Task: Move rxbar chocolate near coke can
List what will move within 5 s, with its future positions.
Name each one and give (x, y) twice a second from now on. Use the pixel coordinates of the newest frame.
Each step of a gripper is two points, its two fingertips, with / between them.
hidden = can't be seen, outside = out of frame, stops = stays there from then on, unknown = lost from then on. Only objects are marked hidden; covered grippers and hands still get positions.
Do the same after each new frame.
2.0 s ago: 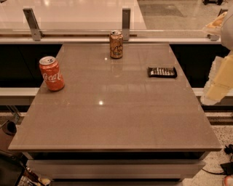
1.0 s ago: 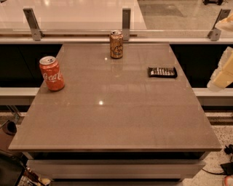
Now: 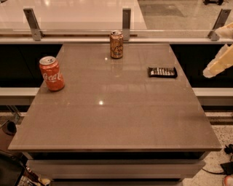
robot gripper with yellow fingers: (206, 74)/(216, 32) (200, 82)/(208, 46) (192, 84)/(200, 51) (184, 82)/(192, 51) (178, 79)/(187, 51) (173, 80)/(184, 54) (170, 81)/(181, 56) (168, 84)/(177, 60) (166, 84)/(173, 64) (166, 81)/(172, 65) (166, 78)/(170, 67)

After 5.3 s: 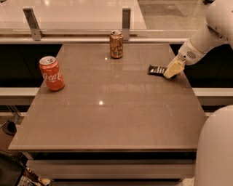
black rxbar chocolate bar: (162, 72) (162, 72) (162, 70) (156, 70) (144, 77) (129, 87) (119, 87) (111, 84) (102, 81) (93, 83) (90, 84)
robot gripper with yellow fingers: (166, 76)/(169, 68) (167, 76)/(169, 68) (167, 74)/(168, 66) (161, 74)/(162, 64) (150, 81)/(150, 70) (135, 91)/(136, 80) (126, 91)/(127, 80) (117, 87)/(118, 76) (108, 84)/(110, 73) (99, 86)/(101, 75) (96, 87)/(97, 76)

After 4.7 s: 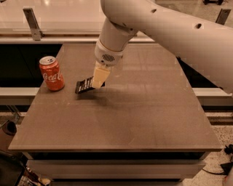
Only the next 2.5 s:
black rxbar chocolate bar: (90, 84) (89, 83) (85, 82) (83, 82) (84, 81) (84, 80)
robot gripper with yellow fingers: (96, 86)/(98, 76) (95, 86)/(96, 76) (91, 85)/(93, 75) (88, 84)/(90, 74) (89, 83)/(91, 73) (89, 82)/(91, 73)

